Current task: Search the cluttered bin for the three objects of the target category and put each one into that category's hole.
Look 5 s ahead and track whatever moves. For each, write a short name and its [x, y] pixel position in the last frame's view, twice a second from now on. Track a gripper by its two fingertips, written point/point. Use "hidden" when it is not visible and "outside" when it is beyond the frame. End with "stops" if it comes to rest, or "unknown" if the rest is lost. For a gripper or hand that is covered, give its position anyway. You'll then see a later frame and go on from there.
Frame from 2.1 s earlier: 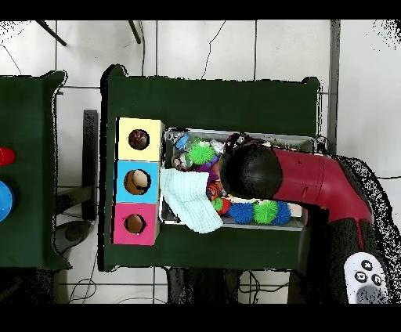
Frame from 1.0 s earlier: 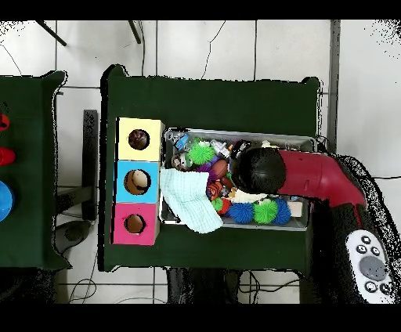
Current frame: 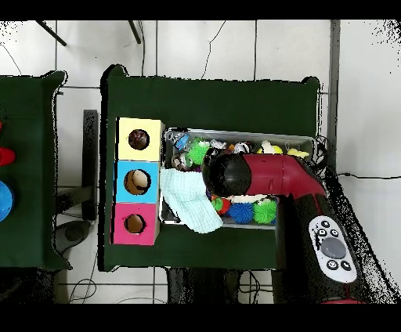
gripper: [225, 157]/[225, 157] [222, 159]/[222, 159] [214, 160]/[214, 160] [200, 160]/[200, 160] [192, 164]/[192, 164] [192, 171]/[192, 171] [194, 184]/[194, 184] [199, 196]/[199, 196] [197, 203]/[197, 203] stops

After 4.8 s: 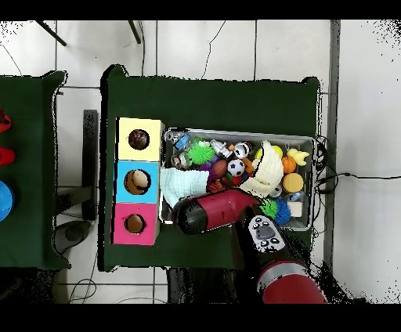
light blue cloth: [190, 198] [190, 197] [190, 196] [190, 195] [190, 190] [191, 188] [191, 187] [192, 186] [193, 184] [196, 182] [202, 179]
gripper: [197, 201]/[197, 201] [200, 200]/[200, 200] [195, 200]/[206, 200] [195, 200]/[206, 200] [198, 195]/[209, 196] [205, 191]/[210, 191] [207, 192]/[207, 192] [211, 190]/[211, 190] [220, 189]/[220, 189] [223, 182]/[223, 182] [236, 181]/[236, 181]

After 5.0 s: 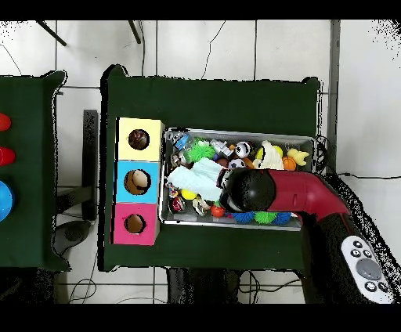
light blue cloth: [202, 179] [222, 180] [232, 180] [247, 182] [259, 189] [261, 187] [260, 185] [259, 183] [259, 178] [257, 172] [257, 170]
gripper: [236, 181]/[236, 181] [256, 184]/[256, 184] [263, 181]/[263, 181] [270, 182]/[270, 182] [285, 186]/[285, 186] [289, 184]/[289, 184] [287, 183]/[287, 183] [286, 183]/[286, 183] [285, 177]/[285, 177] [278, 168]/[292, 173] [272, 166]/[287, 170]

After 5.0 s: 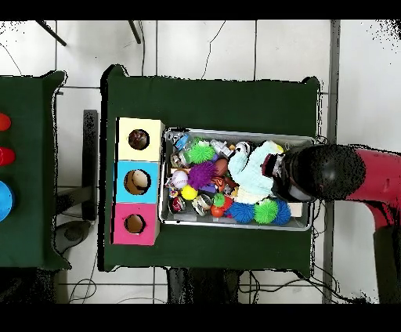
gripper: [275, 167]/[289, 172] [251, 157]/[266, 160] [228, 158]/[242, 159] [224, 165]/[238, 167] [232, 169]/[232, 169] [236, 175]/[236, 175] [224, 178]/[224, 178] [218, 177]/[218, 177] [209, 175]/[209, 175] [190, 169]/[190, 169] [174, 159]/[174, 159]

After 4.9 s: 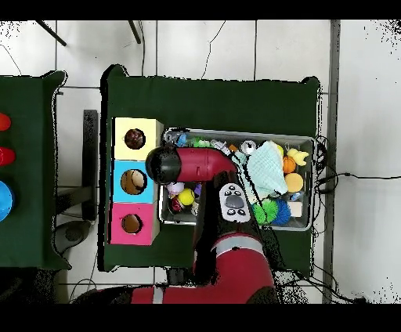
gripper: [174, 158]/[174, 158] [183, 170]/[183, 170] [224, 188]/[224, 188] [240, 198]/[240, 198] [217, 204]/[217, 204] [212, 199]/[212, 199] [195, 195]/[195, 195] [192, 187]/[192, 187] [190, 182]/[190, 182] [191, 181]/[191, 181] [192, 168]/[192, 168]

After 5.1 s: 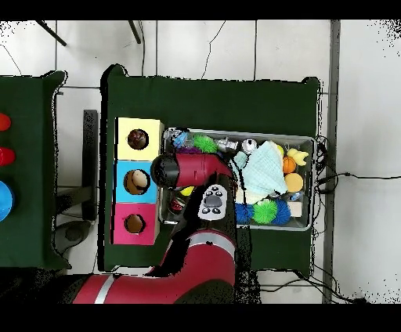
gripper: [192, 168]/[192, 168] [195, 173]/[195, 173] [224, 178]/[224, 178] [222, 176]/[222, 176] [212, 174]/[212, 174] [198, 175]/[198, 175] [183, 179]/[183, 179] [180, 180]/[180, 180] [182, 178]/[182, 178] [182, 176]/[182, 176] [191, 171]/[191, 171]

